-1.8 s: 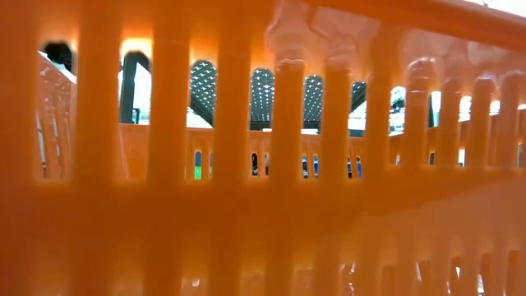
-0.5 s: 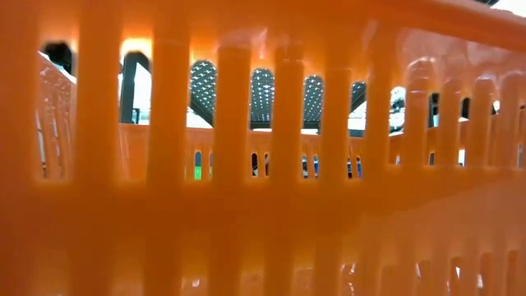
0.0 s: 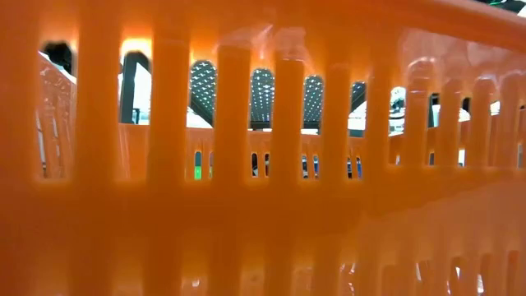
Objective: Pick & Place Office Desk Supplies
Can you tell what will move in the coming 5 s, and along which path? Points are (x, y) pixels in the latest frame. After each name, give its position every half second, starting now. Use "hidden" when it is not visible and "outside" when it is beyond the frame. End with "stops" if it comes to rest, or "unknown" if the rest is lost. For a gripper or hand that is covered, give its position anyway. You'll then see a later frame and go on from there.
black perforated metal rack: (275, 107) (275, 107) (275, 107) (275, 107) (275, 107) (275, 107) (275, 107) (275, 107) (275, 107) (267, 102) (241, 86)

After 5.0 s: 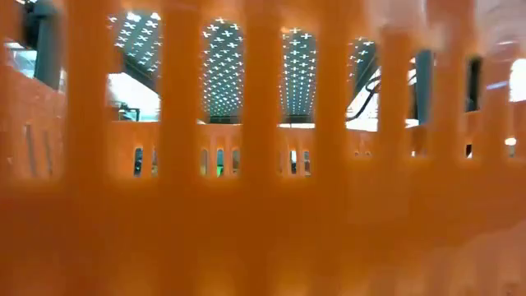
black perforated metal rack: (241, 86) (237, 84) (233, 82) stops

